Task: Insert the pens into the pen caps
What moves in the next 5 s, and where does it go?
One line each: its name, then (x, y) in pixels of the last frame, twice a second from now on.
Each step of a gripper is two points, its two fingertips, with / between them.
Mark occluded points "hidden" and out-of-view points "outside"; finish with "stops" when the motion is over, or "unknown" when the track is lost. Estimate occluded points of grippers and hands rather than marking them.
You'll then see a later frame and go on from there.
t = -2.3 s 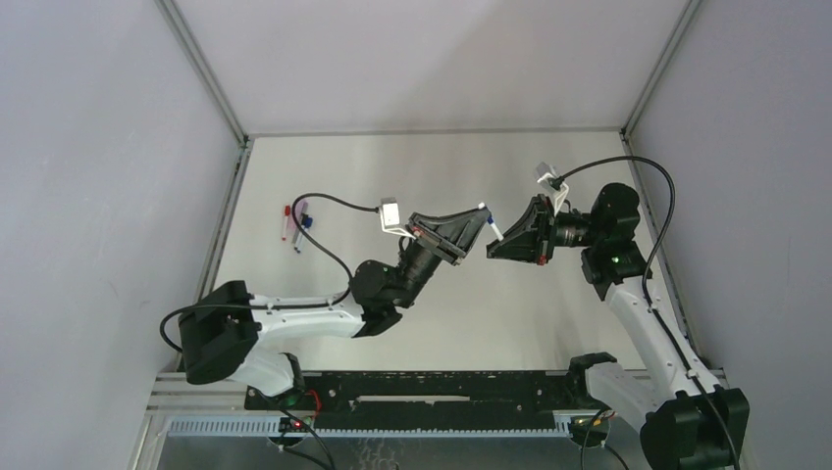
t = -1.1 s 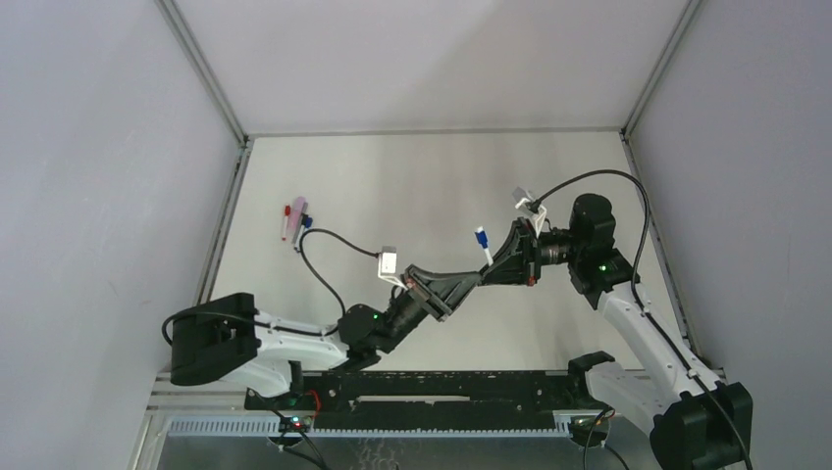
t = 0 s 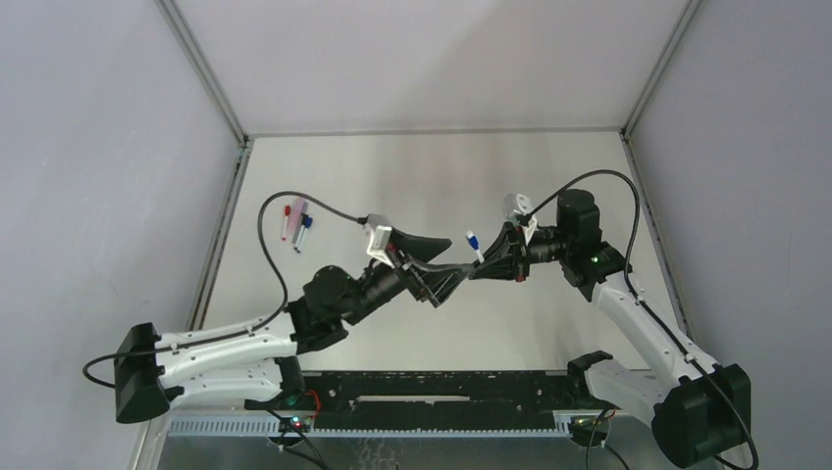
robot's left gripper: (449, 241)/(469, 263) (463, 233)/(478, 245) (469, 231)/(477, 237) (473, 234)/(473, 234) (457, 236)/(457, 236) (449, 239)/(449, 239) (452, 236)/(452, 236) (466, 244)/(466, 244) (472, 245)/(472, 245) (473, 247)/(473, 247) (472, 277)/(477, 282)

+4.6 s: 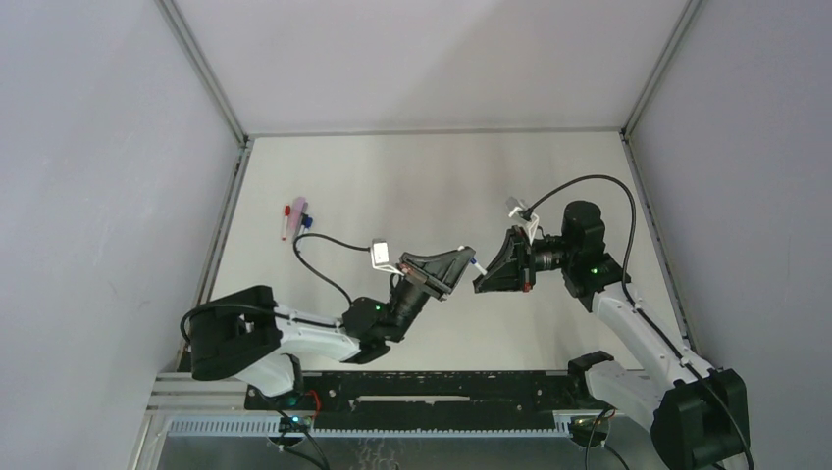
white pen with blue cap: (480, 269) (477, 266) (478, 261) (476, 251) (480, 235) (480, 235) (472, 241) (453, 249) stops
robot's left gripper: (471, 253)/(471, 253) (463, 286)/(472, 295) (429, 285)/(450, 303) (372, 259)/(403, 271) (350, 263)/(383, 266) (349, 271)/(380, 268) (352, 273)/(382, 269) (353, 269)/(379, 266) (360, 242)/(389, 244) (312, 196)/(342, 200) (276, 217)/(304, 229)
robot's right gripper: (473, 285)/(473, 284) (469, 280)/(469, 280) (471, 274)/(471, 273) (473, 268)/(473, 266) (478, 250)/(479, 249) (482, 239)/(484, 239) (471, 255)/(474, 255) (449, 248)/(460, 250) (471, 218)/(488, 203) (524, 181)/(561, 155) (536, 180)/(575, 153)

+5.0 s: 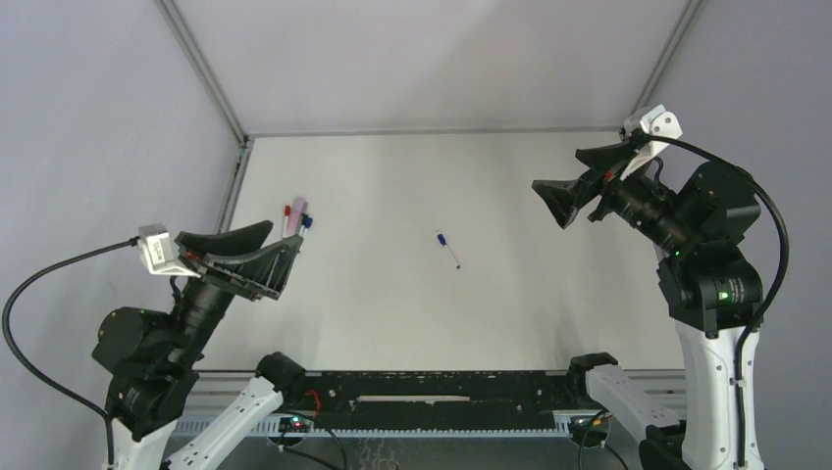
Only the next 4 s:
robot's left gripper: (275, 218)/(303, 230) (267, 232)/(294, 245) (268, 238)/(295, 250) (280, 243)/(307, 253) stops
robot's right gripper: (536, 181)/(576, 154) (538, 188)/(577, 162) (536, 190)/(574, 165) stops

